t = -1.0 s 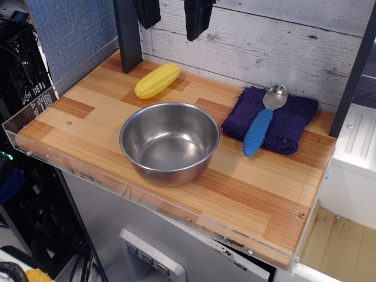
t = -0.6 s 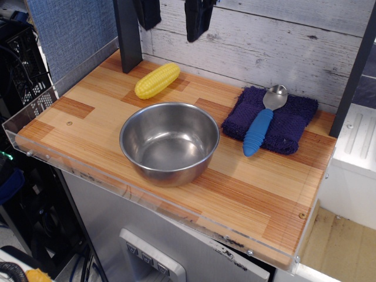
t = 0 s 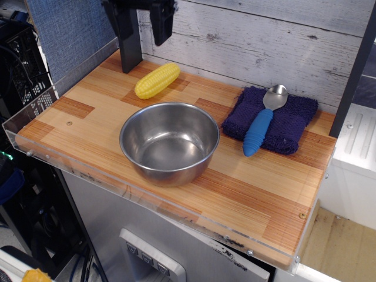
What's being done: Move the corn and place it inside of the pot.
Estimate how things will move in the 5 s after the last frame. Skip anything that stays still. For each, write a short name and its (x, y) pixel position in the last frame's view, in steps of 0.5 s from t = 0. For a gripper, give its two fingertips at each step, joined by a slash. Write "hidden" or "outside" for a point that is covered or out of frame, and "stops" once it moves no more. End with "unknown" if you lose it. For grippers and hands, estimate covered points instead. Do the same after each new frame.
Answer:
yellow corn cob: (157, 80) (157, 80) (157, 80) (157, 80) (156, 82) (156, 76) (153, 44) (163, 79) (174, 114) (170, 130) (166, 147)
black robot gripper: (126, 38)/(162, 43) (132, 58)/(163, 66) (137, 78)/(164, 89) (137, 85)/(164, 96) (139, 92)/(164, 102) (140, 86)/(164, 95) (136, 56)/(163, 64) (146, 93)/(175, 102) (156, 130)/(186, 140) (150, 143)/(181, 153) (143, 156)/(177, 166)

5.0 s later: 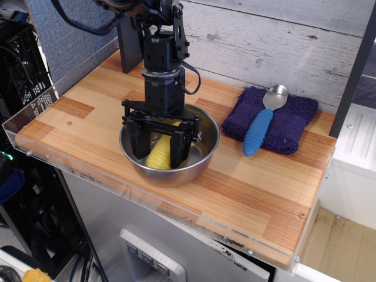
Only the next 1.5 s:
black robot gripper: (143, 156)/(177, 166) (139, 118)/(180, 129) (137, 56)/(185, 68) (148, 53)/(193, 65)

